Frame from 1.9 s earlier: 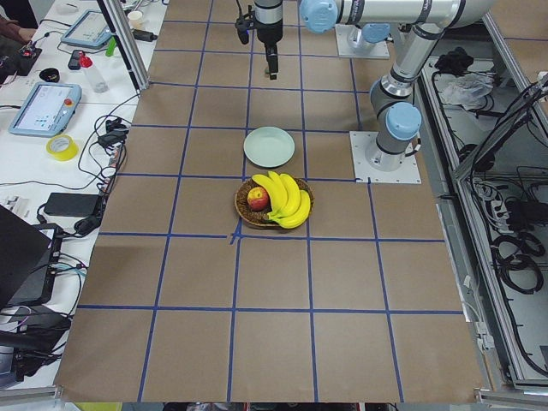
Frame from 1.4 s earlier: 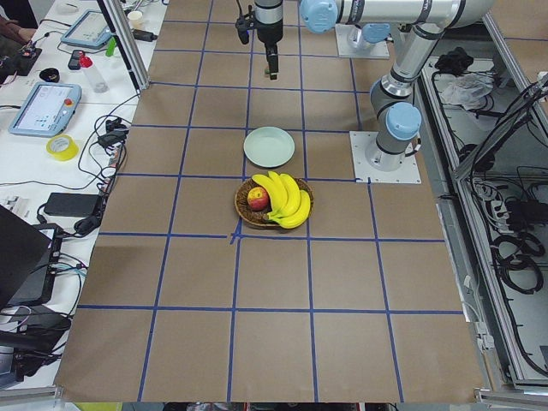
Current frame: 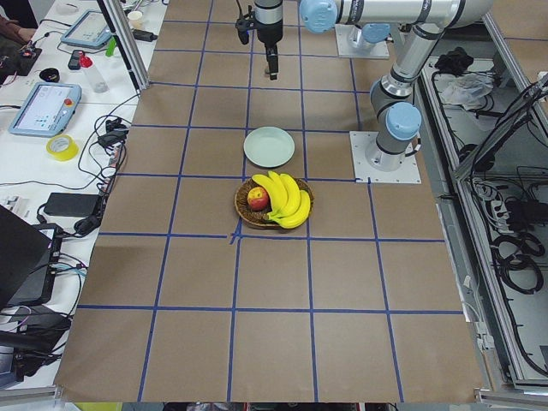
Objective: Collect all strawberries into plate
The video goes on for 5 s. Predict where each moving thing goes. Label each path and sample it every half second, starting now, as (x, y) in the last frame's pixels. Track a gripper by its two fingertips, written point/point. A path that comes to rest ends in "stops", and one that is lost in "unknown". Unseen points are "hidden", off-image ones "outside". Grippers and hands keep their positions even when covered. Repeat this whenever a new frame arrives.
red strawberry: (268, 72) (268, 72) (268, 72) (268, 72) (268, 72) (268, 72) (268, 72) (267, 74) (267, 77) (268, 85) (271, 103)
robot's right gripper: outside outside (255, 24)/(257, 12) (258, 57)/(260, 45) (264, 72)/(267, 60) (270, 77)/(272, 65) (270, 77)/(271, 68) (269, 75)/(270, 70) (266, 75)/(268, 70) (269, 88)/(271, 83) (272, 109)/(274, 104)

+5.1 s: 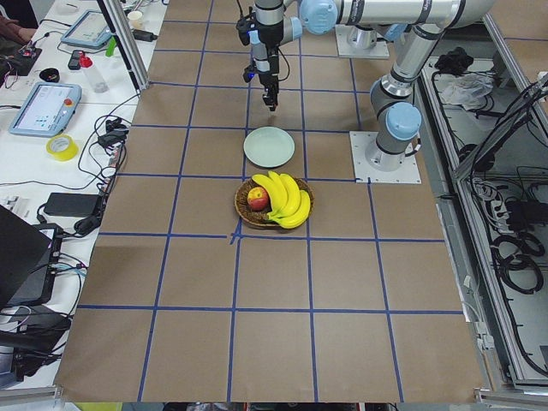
red strawberry: hidden hidden hidden hidden hidden hidden hidden (268, 80) (270, 88) (272, 97) (272, 96)
robot's right gripper: (272, 112)/(275, 107) (271, 112)/(276, 102) (264, 78)/(266, 65) (263, 66)/(262, 55) (267, 64)/(264, 53) (273, 67)/(271, 59) (274, 67)/(273, 63) (270, 81)/(270, 78) (271, 99)/(272, 96) (269, 97)/(271, 90) (258, 75)/(262, 65)

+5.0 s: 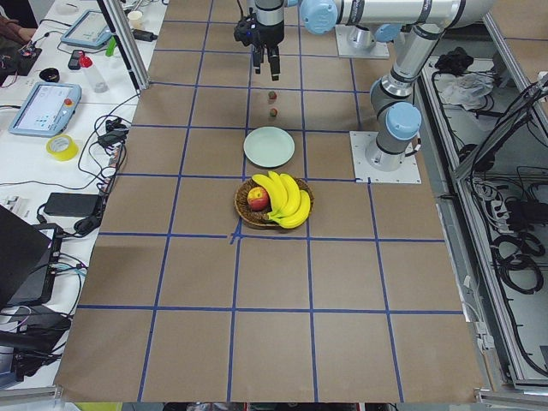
robot's right gripper: (258, 74)/(262, 65) (252, 47)/(255, 36) (261, 42)/(262, 31) (273, 52)/(274, 43) (273, 52)/(274, 45) (271, 48)/(272, 44) (261, 51)/(262, 47) (257, 76)/(258, 73) (261, 99)/(262, 96) (265, 105)/(265, 102) (266, 100)/(266, 91)

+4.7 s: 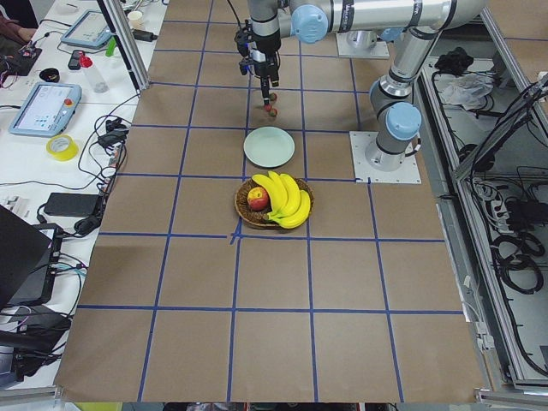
red strawberry: (267, 108) (266, 107) (265, 106) (265, 106) (265, 106) (265, 106) (265, 106) (265, 106) (258, 103) (250, 103) (258, 131)
robot's left gripper: (275, 87)/(272, 69) (263, 88)/(261, 69) (247, 93)/(248, 75) (246, 101)/(249, 83) (254, 110)/(258, 93) (258, 110)/(262, 94) (263, 114)/(268, 98) (267, 112)/(269, 105) (263, 107)/(264, 102) (250, 107)/(252, 101) (257, 135)/(258, 129)
robot's right gripper: (266, 106)/(266, 100) (264, 86)/(264, 76) (262, 37)/(264, 26) (269, 5)/outside outside outside stops

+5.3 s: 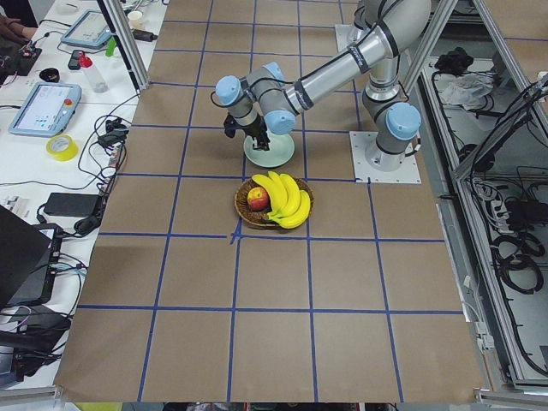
robot's left gripper: (267, 150)/(268, 143) (272, 156)/(272, 149) (268, 156)/(267, 143) (256, 135)/(254, 118) (260, 115)/(257, 98) (268, 116)/(266, 99) (275, 117)/(273, 101) (278, 119)/(276, 104) (277, 114)/(277, 111) (269, 107)/(269, 107) (269, 112)/(267, 102)

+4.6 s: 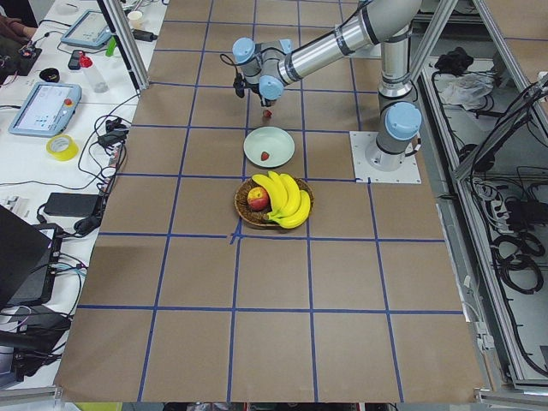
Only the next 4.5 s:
red strawberry: (267, 114) (267, 114) (267, 114) (266, 113) (265, 112) (261, 116) (254, 125) (261, 139) (266, 142) (269, 141)
robot's left gripper: (269, 107)/(269, 106) (269, 113)/(267, 101) (270, 118)/(267, 102) (272, 120)/(269, 106) (270, 115)/(269, 110) (262, 111)/(261, 106) (259, 125)/(258, 120) (268, 138)/(267, 133) (267, 140)/(265, 126) (263, 112)/(258, 94)

